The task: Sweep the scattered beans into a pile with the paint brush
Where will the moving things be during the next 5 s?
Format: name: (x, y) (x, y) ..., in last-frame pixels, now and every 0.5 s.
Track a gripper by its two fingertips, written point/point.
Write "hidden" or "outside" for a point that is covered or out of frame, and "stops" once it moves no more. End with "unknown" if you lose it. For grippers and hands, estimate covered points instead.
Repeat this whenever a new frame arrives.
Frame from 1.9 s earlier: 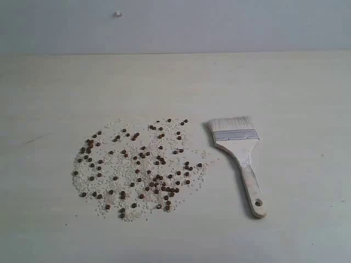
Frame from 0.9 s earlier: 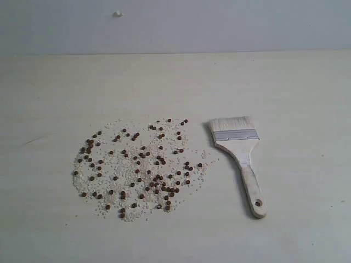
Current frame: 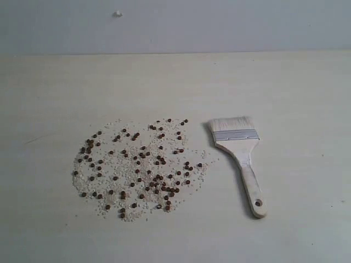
white wooden paint brush: (240, 159) (240, 159) (240, 159) (240, 159) (240, 159) (240, 159) (242, 158) (245, 157) (247, 156) (246, 152) (241, 146)
robot's right gripper: outside (314, 66)/(314, 66) (246, 132)/(248, 132) (234, 175)/(266, 174) (236, 189)/(264, 188) (242, 198)/(270, 197) (244, 199)/(270, 198) (254, 193)/(277, 192) (256, 193)/(274, 190) (256, 190)/(273, 187) (254, 174)/(271, 170)

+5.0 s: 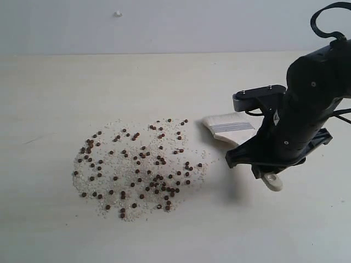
white wooden paint brush: (241, 146) (234, 137) (226, 127) (223, 124) (220, 123) (219, 122) (217, 118) (215, 116) (207, 61) (150, 36) (139, 40)
robot's left gripper: outside outside (70, 46)/(98, 87) (184, 90)/(190, 131) (211, 99)/(213, 136) (224, 103)/(225, 138) (227, 115)/(228, 125) (230, 113)/(231, 120) (219, 62)/(221, 69) (147, 34)/(149, 39) (144, 41)/(146, 45)
robot's right gripper: (254, 174)/(271, 170) (248, 163)/(265, 158) (238, 142)/(254, 138) (233, 133)/(249, 129) (233, 134)/(250, 129) (234, 134)/(250, 129) (232, 129)/(248, 124) (220, 77)/(259, 64) (240, 13)/outside (215, 5)/outside (147, 28)/(168, 3)

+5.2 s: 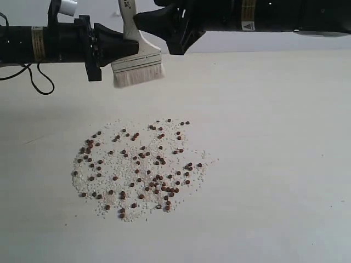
white wooden paint brush: (135, 41) (150, 44) (159, 44) (166, 43) (162, 43) (159, 43) (163, 44) (168, 46) (171, 44) (172, 39) (173, 37)
robot's left gripper: (141, 41)/(143, 46) (154, 44)/(155, 49) (171, 51)/(172, 56) (172, 43)/(173, 48) (169, 42)/(170, 47) (165, 42)/(166, 47) (174, 47)/(175, 52) (178, 47)/(179, 52) (179, 47)/(180, 52) (179, 41)/(182, 51) (146, 22)/(151, 42)
robot's right gripper: (135, 20)/outside (131, 9)/outside (132, 38)/(141, 16) (130, 8)/outside (125, 16)/(130, 6) (151, 23)/(156, 11) (150, 21)/(155, 10) (150, 18)/(154, 7) (150, 16)/(151, 12) (150, 10)/(151, 7) (152, 2)/outside

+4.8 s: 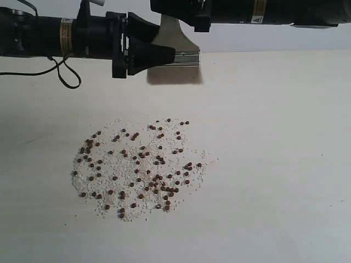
white wooden paint brush: (173, 35) (174, 39) (174, 42) (167, 46) (161, 47) (161, 41) (162, 48) (166, 82) (158, 98) (141, 111) (136, 78)
robot's left gripper: (174, 34)/(178, 55) (101, 21)/(102, 25) outside outside stops
robot's right gripper: (151, 2)/outside (155, 7)/(157, 2) (157, 39)/(159, 35) (148, 37)/(150, 32) (145, 38)/(147, 34) (143, 30)/(145, 25) (145, 42)/(146, 36) (147, 75)/(149, 71) (145, 89)/(146, 86) (118, 107)/(119, 104) (113, 63)/(114, 59)

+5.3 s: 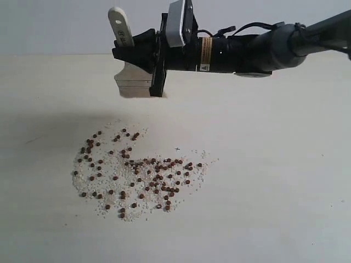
white wooden paint brush: (133, 59) (123, 78) (121, 89) (103, 92) (79, 109) (78, 119) (63, 101) (63, 117) (64, 121) (54, 55) (112, 64)
brown beans and white grains: (137, 174) (137, 174) (137, 176) (137, 178) (137, 180) (138, 183) stops
robot's right gripper: (114, 51)/(116, 46) (106, 69)/(107, 65) (105, 96)/(106, 95) (81, 55)/(82, 50) (56, 108)/(56, 104) (58, 118)/(59, 116) (39, 84)/(39, 79) (34, 127)/(34, 122) (33, 120)/(33, 117) (14, 16)/(18, 14) (70, 27)/(76, 25)

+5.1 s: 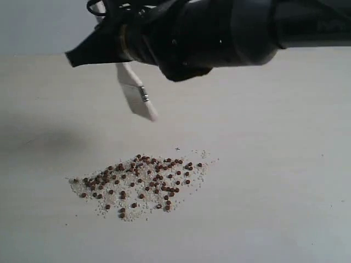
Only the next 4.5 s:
white wooden paint brush: (124, 66) (114, 55) (139, 87) (139, 117) (106, 127) (73, 137) (72, 142) (86, 139) (108, 128) (107, 117)
brown beans and white grains: (138, 184) (138, 184) (138, 184) (139, 184) (139, 184) (140, 184) (140, 184) (143, 184) (147, 183) (149, 183)
robot's right gripper: (100, 37)/(106, 35) (105, 49)/(113, 49) (169, 39)/(175, 35) (36, 84)/(44, 85) (41, 108)/(50, 108) (60, 123)/(68, 124) (57, 122)/(65, 123) (79, 121)/(86, 122) (107, 113)/(114, 113) (108, 104)/(115, 103)

